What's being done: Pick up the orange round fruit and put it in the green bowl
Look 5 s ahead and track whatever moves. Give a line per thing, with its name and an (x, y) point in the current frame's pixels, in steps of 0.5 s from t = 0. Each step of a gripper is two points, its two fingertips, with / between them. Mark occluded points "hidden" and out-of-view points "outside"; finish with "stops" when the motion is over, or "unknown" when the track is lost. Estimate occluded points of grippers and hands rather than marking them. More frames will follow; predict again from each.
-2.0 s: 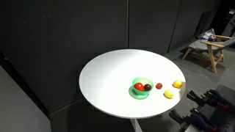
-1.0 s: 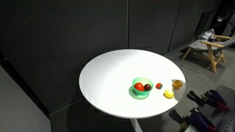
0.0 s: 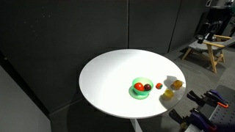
gripper: (209, 41)/(200, 44) (203, 48)/(194, 51) (194, 56)/(186, 59) (189, 59)/(180, 62) (187, 60)/(178, 63) (187, 60)/(178, 63) (187, 63)/(178, 66) (185, 65)/(176, 68) (185, 69)/(176, 72) (186, 73)/(177, 76) (187, 76)/(178, 79)

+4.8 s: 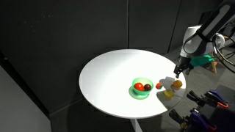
orange round fruit: (178, 84) (178, 84) (178, 84) (178, 84) (178, 84) (178, 84) (179, 83) (180, 83) (180, 83) (179, 80) (180, 76)
gripper: (187, 75)/(177, 78) (187, 76)/(177, 79) (186, 77)/(176, 81) (185, 78)/(176, 81) (185, 80)/(176, 83) (184, 80)/(175, 83) (184, 80)/(175, 83) (183, 81)/(176, 83) (183, 81)/(177, 84) (181, 78)/(176, 81) (182, 74)/(177, 77)

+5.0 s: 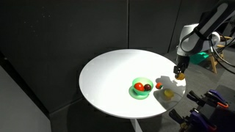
orange round fruit: (180, 76) (177, 74) (170, 75) (164, 74) (159, 74) (156, 74) (156, 74) (155, 74) (153, 74) (151, 74) (149, 76)
gripper: (182, 74)/(177, 77) (178, 72)/(174, 75) (171, 72)/(168, 76) (166, 72)/(162, 75) (160, 72)/(156, 75) (157, 72)/(154, 76) (157, 72)/(154, 76) (157, 72)/(153, 75) (154, 71)/(151, 75) (152, 71)/(149, 75) (150, 73)/(147, 77)

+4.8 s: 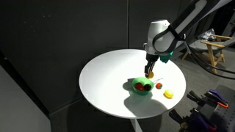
orange round fruit: (149, 75) (147, 77) (145, 81) stops
gripper: (151, 72)/(147, 76) (149, 73)/(146, 78) (150, 72)/(145, 77) (153, 70)/(147, 76) (157, 68)/(150, 74) (161, 67)/(155, 72) (168, 64)/(161, 70) (173, 60)/(166, 65) (176, 56)/(169, 61) (177, 53)/(169, 58) (177, 53)/(169, 58)

